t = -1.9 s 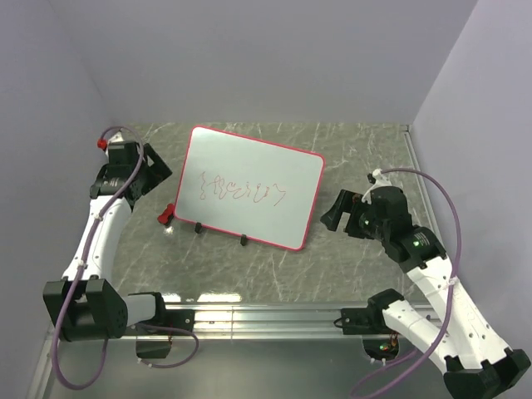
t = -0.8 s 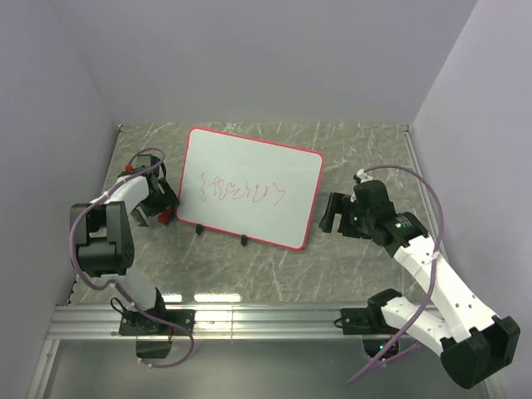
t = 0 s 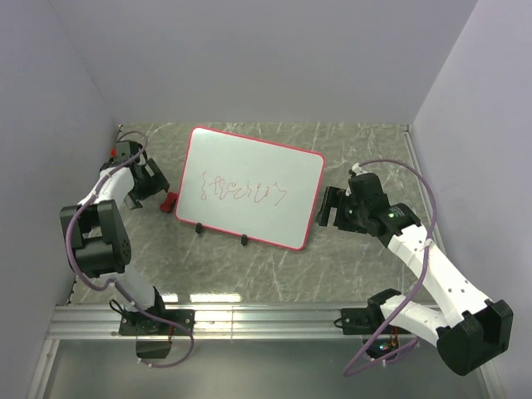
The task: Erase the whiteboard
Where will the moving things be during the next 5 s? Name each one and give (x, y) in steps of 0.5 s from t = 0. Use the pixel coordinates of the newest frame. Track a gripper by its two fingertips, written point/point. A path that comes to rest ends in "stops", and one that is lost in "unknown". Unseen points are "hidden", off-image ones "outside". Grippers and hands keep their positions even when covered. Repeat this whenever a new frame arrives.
red eraser: (169, 202) (169, 202) (170, 201) (162, 199) (160, 186) (227, 173) (287, 172) (296, 195) (287, 196) (262, 186) (282, 188)
robot's left gripper: (143, 205)/(165, 191) (156, 198)/(177, 187) (166, 204)/(185, 197) (158, 207)/(161, 206) (160, 184)/(160, 183) (228, 162)/(228, 162) (292, 173)/(293, 173) (299, 195)/(300, 195) (285, 195)/(286, 195) (238, 178)/(239, 177) (300, 195)/(301, 195)
robot's right gripper: (317, 219)/(343, 224) (317, 218)/(343, 224) (316, 220)/(341, 226) (314, 218)/(340, 224) (322, 193)/(348, 201) (320, 171)/(334, 184) (314, 175)/(321, 183) (315, 178)/(316, 180) (315, 180)/(317, 181) (313, 179)/(315, 180) (307, 177)/(309, 178)

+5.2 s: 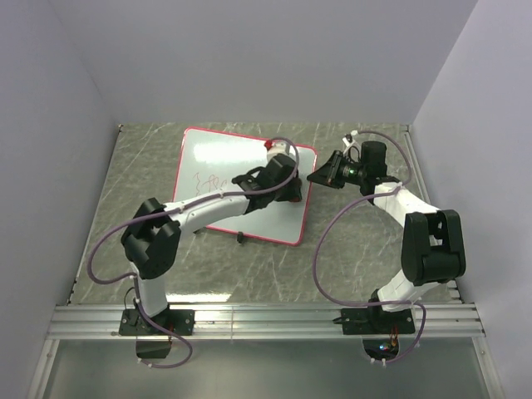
red eraser: (296, 190) (234, 178) (275, 190) (264, 190) (253, 194) (275, 203) (222, 204) (232, 185) (195, 186) (208, 178) (215, 168)
red-framed whiteboard: (244, 185) (243, 185) (241, 185) (241, 184) (240, 182) (239, 181) (239, 181) (239, 179) (238, 178) (237, 175) (236, 171)
robot's left gripper: (295, 190)/(295, 190) (232, 178)/(233, 177) (279, 185)/(280, 185) (255, 182)/(256, 182) (254, 211)/(255, 211) (274, 202)/(275, 202) (221, 205)/(222, 204) (232, 185)/(233, 184) (189, 193)/(190, 193) (218, 174)/(218, 174) (208, 169)/(208, 169)
robot's right gripper: (308, 177)/(309, 178) (305, 183)/(307, 183) (305, 180)/(306, 181) (304, 180)/(305, 181) (303, 177)/(305, 178) (301, 178)/(303, 178) (300, 180)/(302, 180) (299, 177)/(301, 178) (299, 173)/(300, 174) (294, 175)/(295, 175) (291, 174)/(292, 174)

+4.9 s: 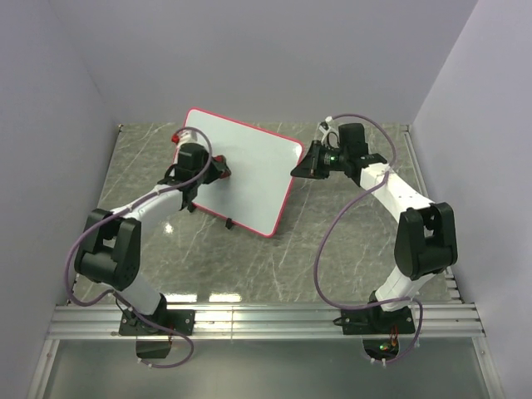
red eraser: (222, 166) (188, 173) (223, 154) (197, 149) (198, 150) (236, 138) (209, 144) (212, 130) (227, 128) (213, 137) (212, 137)
red-framed whiteboard: (235, 171) (238, 170) (239, 165) (239, 164) (241, 163) (245, 158) stops
robot's left gripper: (222, 167)/(222, 166) (189, 173)/(190, 173) (235, 150)/(236, 150) (199, 149)/(199, 149) (201, 151)/(201, 151) (239, 138)/(239, 138) (204, 142)/(205, 141) (209, 137)/(209, 137) (234, 129)/(235, 128) (212, 141)/(213, 140) (219, 132)/(219, 132)
robot's right gripper: (292, 173)/(293, 174) (291, 176)/(292, 177) (291, 180)/(292, 180) (289, 182)/(290, 182) stops

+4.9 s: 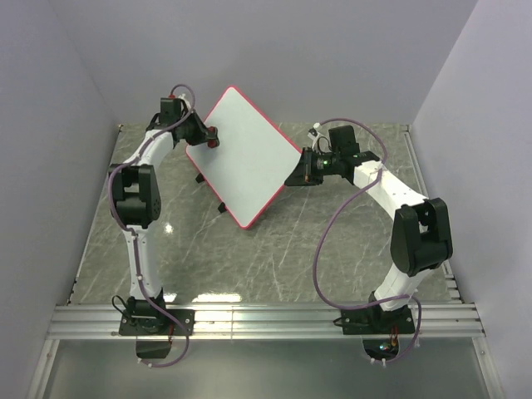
red eraser: (213, 137) (209, 134) (201, 141) (201, 137) (219, 117) (217, 121) (195, 145) (172, 169) (178, 187) (184, 187) (185, 187)
robot's left gripper: (215, 138)/(215, 137) (223, 125)/(223, 125) (201, 142)/(202, 142) (203, 139)/(204, 138) (224, 115)/(225, 115) (221, 120)/(221, 120) (202, 123)/(203, 123) (171, 161)/(171, 160) (160, 202)/(182, 187) (160, 214)/(184, 200) (171, 191)/(195, 175)
robot's right gripper: (286, 184)/(286, 184) (286, 184)/(287, 185) (285, 184)/(286, 184) (284, 184)/(285, 184) (282, 184)/(283, 185) (281, 187)/(281, 187) (282, 187)/(282, 187) (293, 188)/(304, 190) (301, 206)/(313, 207) (306, 216)/(319, 216) (314, 219)/(326, 218)

